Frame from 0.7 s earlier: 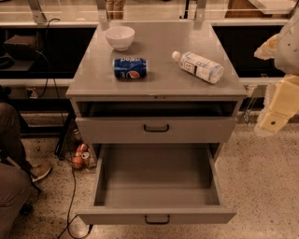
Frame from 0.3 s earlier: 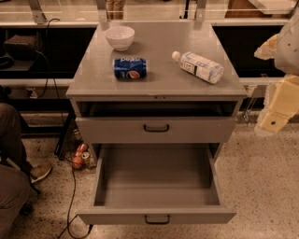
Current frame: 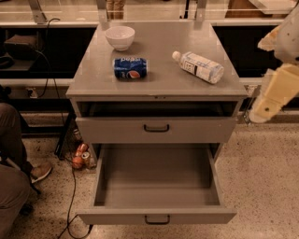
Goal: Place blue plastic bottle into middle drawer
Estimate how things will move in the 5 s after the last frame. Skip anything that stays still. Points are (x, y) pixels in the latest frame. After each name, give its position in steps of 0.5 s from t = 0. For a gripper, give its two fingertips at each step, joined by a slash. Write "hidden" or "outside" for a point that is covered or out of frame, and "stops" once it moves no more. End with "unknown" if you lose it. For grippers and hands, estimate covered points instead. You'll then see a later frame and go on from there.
clear plastic bottle with blue and white label: (199, 67) (199, 67) (199, 67) (199, 67) (199, 67) (200, 67) (200, 67) (204, 63) (208, 62) (209, 68) (205, 80)
robot gripper with yellow fingers: (256, 119)/(259, 45) (239, 84)/(246, 51) (217, 69)/(226, 51) (199, 67)/(208, 50) (191, 71)/(202, 52) (193, 72)/(202, 54) (194, 73)/(203, 56) (199, 70)/(207, 54) (207, 72)/(214, 53) (210, 81)/(217, 58) (209, 92)/(213, 68)

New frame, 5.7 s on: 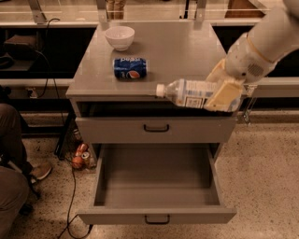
clear plastic bottle with blue and white label: (200, 95) (192, 138) (186, 159) (180, 170) (172, 181) (163, 177) (154, 174) (149, 169) (146, 166) stops
robot gripper with yellow fingers: (207, 108)/(207, 82) (199, 150)/(198, 126) (192, 171)/(191, 148) (185, 181)/(185, 159) (176, 191)/(178, 171) (165, 187)/(170, 169) (154, 183)/(162, 167) (149, 178)/(157, 163) (146, 176)/(154, 161) (148, 179)/(158, 156) (160, 180)/(170, 149)

